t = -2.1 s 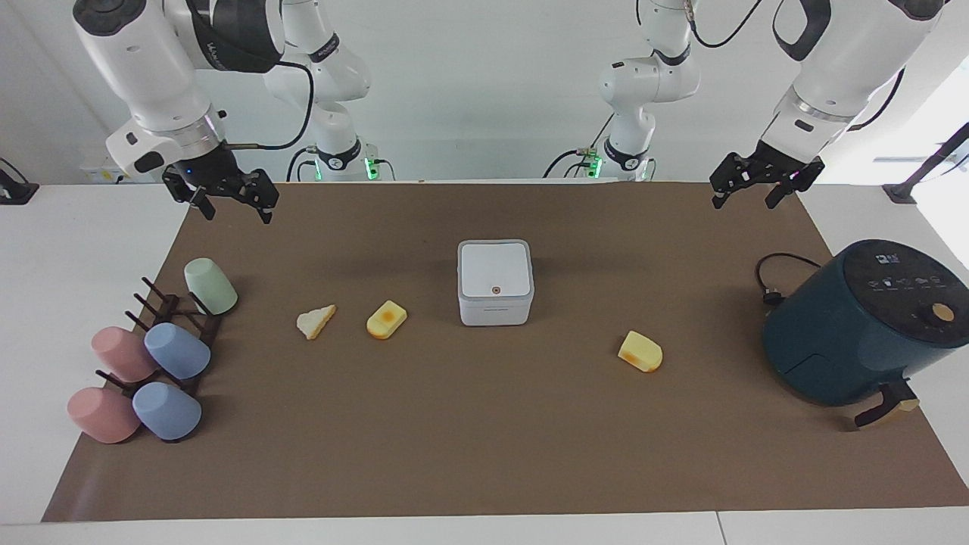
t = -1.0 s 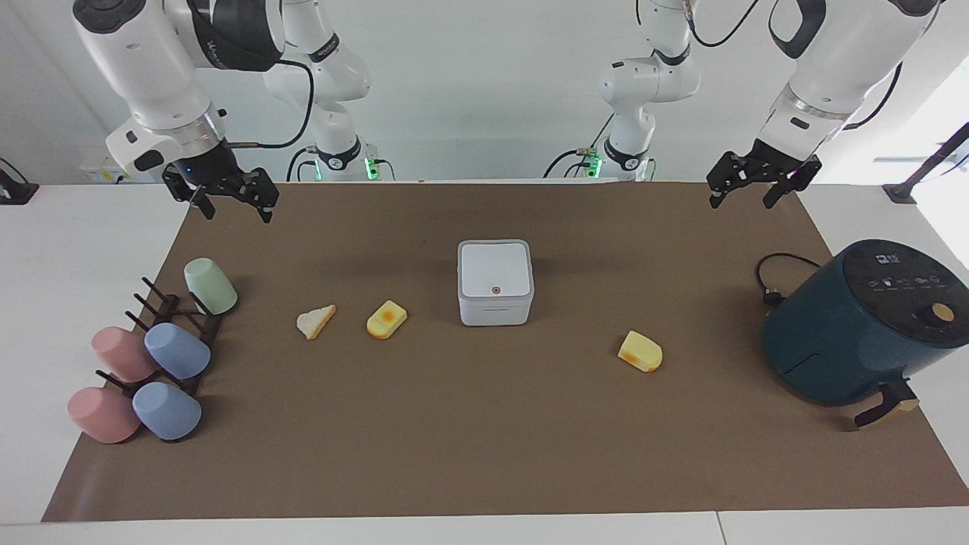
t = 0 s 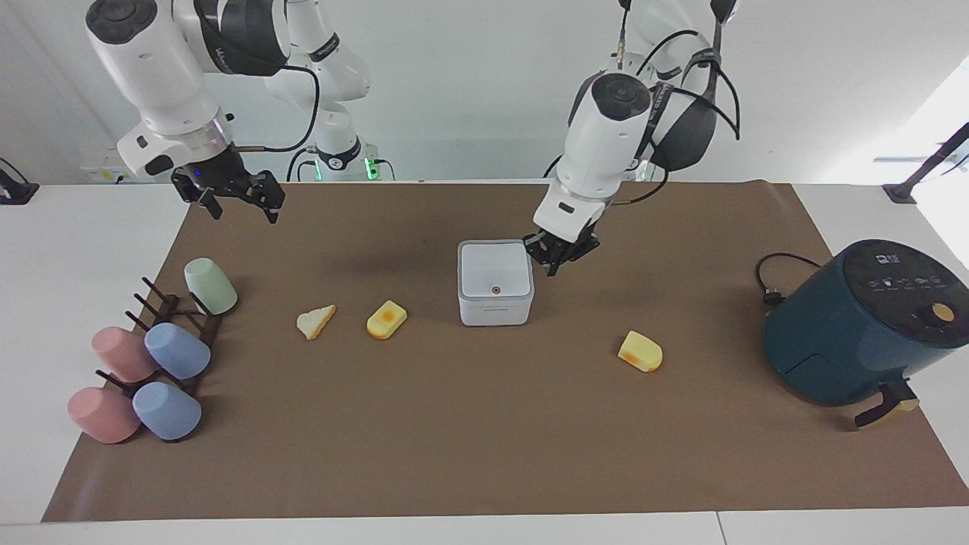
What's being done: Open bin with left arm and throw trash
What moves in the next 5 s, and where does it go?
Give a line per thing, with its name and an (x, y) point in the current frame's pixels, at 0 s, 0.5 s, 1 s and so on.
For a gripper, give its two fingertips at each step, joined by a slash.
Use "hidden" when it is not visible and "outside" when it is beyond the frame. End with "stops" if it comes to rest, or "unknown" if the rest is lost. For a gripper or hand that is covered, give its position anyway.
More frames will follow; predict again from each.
pale triangular bread piece: (315, 321) (315, 321) (315, 321) (314, 321) (313, 322) (310, 318) (308, 305) (332, 293) (450, 263) (476, 260) (489, 259)
robot's left gripper: (529, 283)/(529, 283) (512, 291)/(512, 291) (502, 294)/(502, 294) (498, 291)/(498, 291) (497, 292)/(498, 292) (498, 292)/(498, 292) (562, 270)/(563, 270) (643, 289)/(669, 285) (658, 346)/(682, 321) (643, 372)/(658, 342) (633, 368)/(649, 339)
robot's right gripper: (225, 226)/(275, 232) (253, 275)/(292, 290) (307, 296)/(338, 317) (307, 303)/(333, 327) (307, 302)/(331, 324) (319, 313)/(325, 319) (314, 303)/(318, 306) (379, 274)/(383, 276) (457, 256)/(462, 257) (490, 250)/(494, 251) (492, 242)/(509, 246)

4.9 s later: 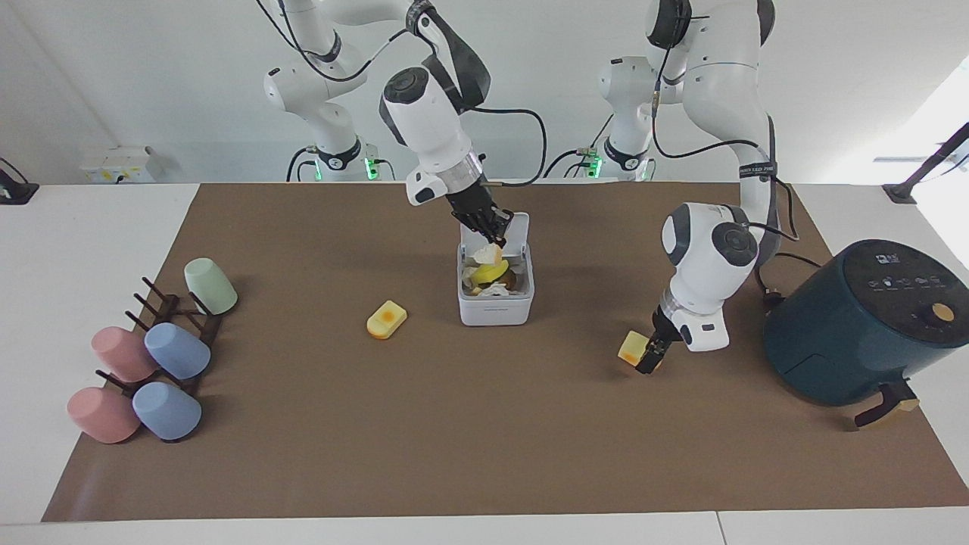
pale triangular bread piece: (488, 253) (496, 281) (497, 284) (497, 285) (497, 285) (497, 285) (497, 285) hidden hidden hidden hidden
yellow toasted bread piece: (386, 319) (386, 319) (386, 319) (386, 319) (386, 319) (385, 319) (382, 317) (377, 270) (409, 249) (465, 258) (485, 270)
yellow bread chunk: (640, 351) (642, 351) (647, 356) (621, 335) (525, 293) (511, 283) (509, 277) (498, 281) (488, 284) stops
robot's left gripper: (634, 369)/(651, 339) (638, 366)/(647, 350) (649, 369)/(652, 363) (600, 333)/(606, 328) (510, 296)/(518, 293) (509, 287)/(518, 284) (498, 279)/(508, 277) (484, 278)/(515, 273) (495, 285)/(534, 276) (617, 288)/(658, 277) (735, 246)/(783, 242)
robot's right gripper: (496, 243)/(507, 246) (479, 238)/(514, 247) (412, 276)/(453, 283) (360, 295)/(400, 303) (366, 302)/(401, 315) (382, 313)/(398, 321) (386, 304)/(389, 305) (382, 261)/(386, 262) (415, 239)/(418, 240) (474, 252)/(477, 253) (497, 257)/(500, 258)

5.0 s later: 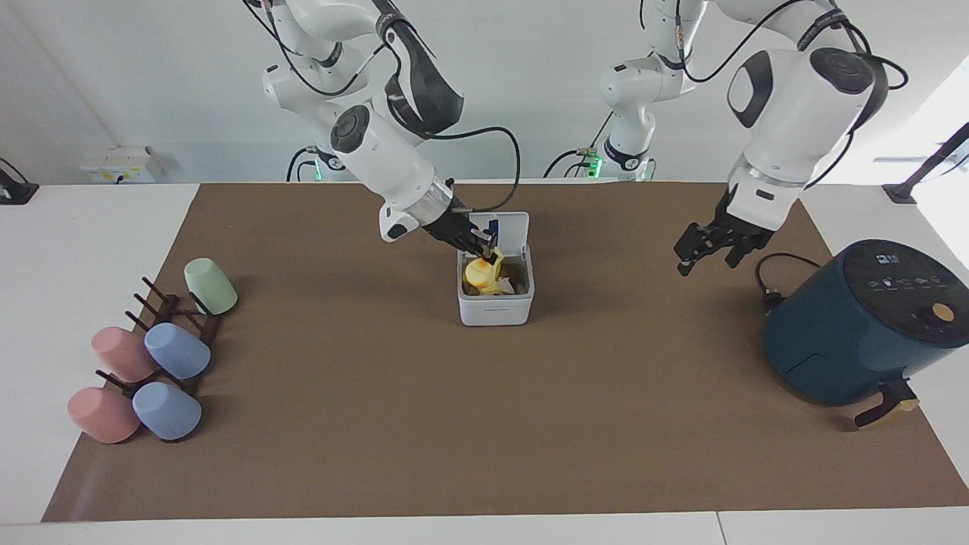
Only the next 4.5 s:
yellow toasted bread piece: (483, 271) (506, 260) (504, 272) stops
robot's left gripper: (729, 250)/(776, 246) (727, 215)/(776, 210) (733, 208)/(783, 203) (725, 209)/(775, 205) (718, 210)/(768, 207) (716, 211)/(766, 207) stops
robot's right gripper: (496, 258)/(499, 259) (490, 245)/(517, 249) (480, 246)/(515, 252) (418, 273)/(458, 279) (336, 291)/(380, 293) (261, 277)/(308, 279) (243, 257)/(293, 260) (221, 227)/(275, 232) (208, 223)/(261, 230) (214, 219)/(267, 225)

